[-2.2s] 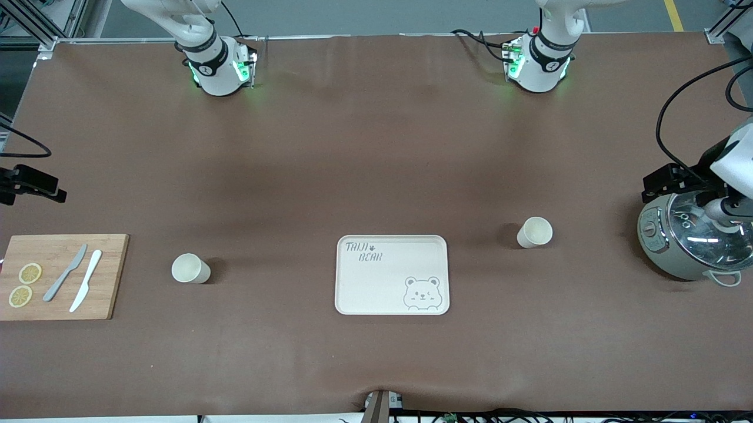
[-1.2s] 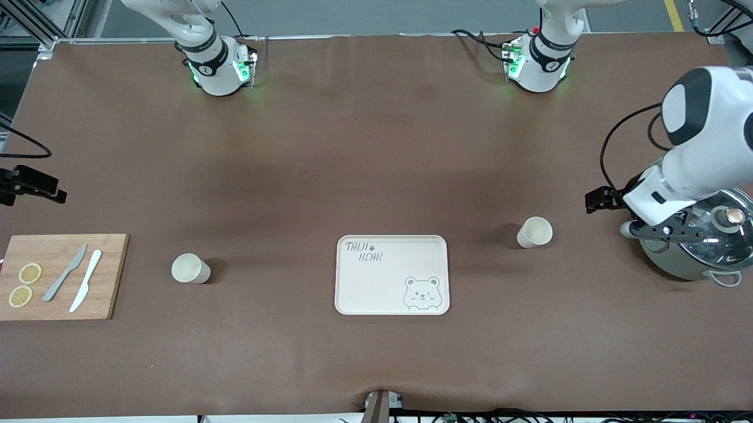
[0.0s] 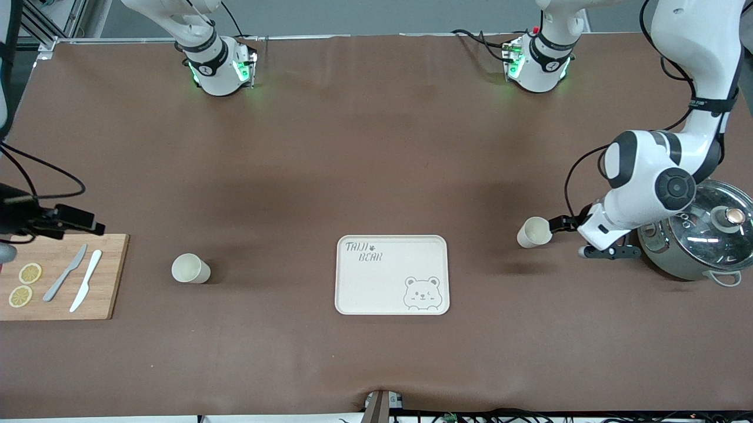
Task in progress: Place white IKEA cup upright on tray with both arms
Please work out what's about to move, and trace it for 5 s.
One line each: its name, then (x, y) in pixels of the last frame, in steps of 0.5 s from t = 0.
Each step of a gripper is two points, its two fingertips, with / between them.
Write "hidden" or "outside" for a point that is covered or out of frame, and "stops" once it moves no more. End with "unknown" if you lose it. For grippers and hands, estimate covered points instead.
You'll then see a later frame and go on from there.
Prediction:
white cup: (534, 233) (534, 233) (534, 233) (534, 233) (534, 233) (531, 234) (517, 240) (492, 253) (466, 265) (445, 270) (428, 268)
robot's left gripper: (553, 230)/(585, 230) (528, 232)/(560, 231) (530, 233)/(561, 232) (532, 234)/(563, 232) (533, 237)/(563, 235) (536, 238)/(546, 236) (526, 239)/(528, 238) (500, 263)/(501, 263) (486, 274)/(487, 274) (442, 268)/(443, 267) (437, 269)/(438, 269)
robot's right gripper: (65, 235)/(102, 231) (91, 258)/(126, 254) (110, 265)/(147, 259) (117, 274)/(154, 268) (129, 280)/(165, 273) (138, 281)/(173, 273) (140, 280)/(175, 272) (147, 278)/(180, 270) (160, 275)/(192, 267) stops

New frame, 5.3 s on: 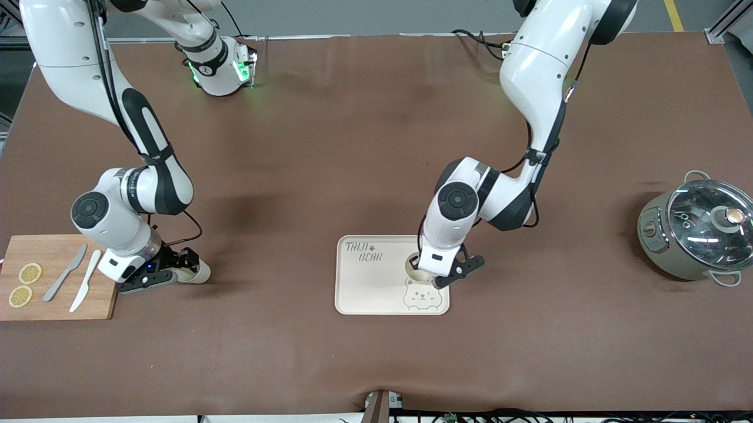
white cup: (191, 269) (191, 269) (193, 270) (204, 273) (259, 269) (304, 267) (340, 267) (361, 266) stops
robot's left gripper: (428, 265)/(430, 265) (418, 255)/(419, 254) (419, 255)/(420, 254) (417, 256)/(424, 253) (409, 261)/(434, 246) (413, 249)/(442, 232) (482, 273)/(514, 256) (577, 292)/(609, 276) (640, 273)/(679, 262) (650, 213)/(695, 208) (631, 181)/(679, 181)
robot's right gripper: (163, 277)/(194, 270) (176, 276)/(185, 274) (181, 276)/(183, 276) (187, 279)/(189, 279) (244, 273)/(246, 273) (322, 258)/(323, 258) (340, 266)/(341, 266) (352, 266)/(353, 266) (353, 268)/(354, 268) (352, 268)/(354, 269) (340, 268)/(361, 274)

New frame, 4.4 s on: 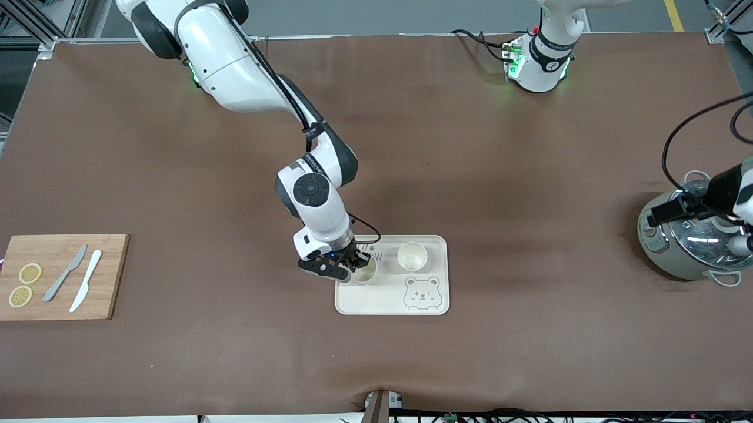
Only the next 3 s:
robot's left gripper: (651, 223)/(694, 216) (636, 186)/(684, 185) (627, 180)/(677, 180) (634, 181)/(685, 182) (629, 185)/(679, 187) stops
robot's right gripper: (352, 268)/(354, 269) (344, 267)/(360, 271) (308, 253)/(343, 261) (153, 158)/(200, 162) (36, 156)/(84, 157) stops

